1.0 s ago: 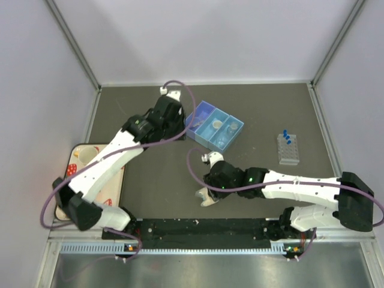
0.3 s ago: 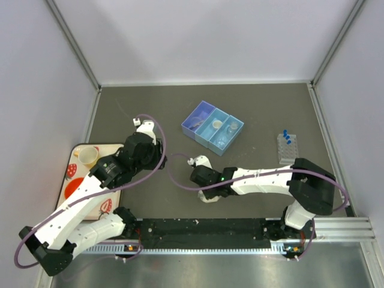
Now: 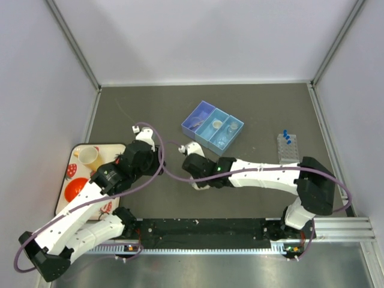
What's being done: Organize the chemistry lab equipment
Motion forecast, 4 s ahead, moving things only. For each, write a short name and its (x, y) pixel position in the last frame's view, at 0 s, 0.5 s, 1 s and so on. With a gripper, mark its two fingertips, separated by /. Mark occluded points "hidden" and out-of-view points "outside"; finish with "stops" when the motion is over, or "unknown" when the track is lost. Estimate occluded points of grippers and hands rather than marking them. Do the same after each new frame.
small clear bag with beige contents: (200, 183) (211, 142) (208, 135) (207, 131) stops
robot's left gripper: (156, 163)/(164, 163) (157, 168)/(169, 169) (154, 166)/(171, 169) (154, 166)/(171, 169) (154, 166)/(171, 169) (154, 166)/(171, 169) (151, 164)/(171, 167) (151, 159)/(170, 163) (148, 157)/(167, 159)
robot's right gripper: (199, 178)/(200, 178) (212, 133)/(212, 133) (206, 127)/(206, 127) (207, 130)/(207, 130) (205, 132)/(210, 131) (205, 127)/(212, 125) (213, 123)/(235, 119) (247, 141)/(271, 138) (254, 150)/(277, 150)

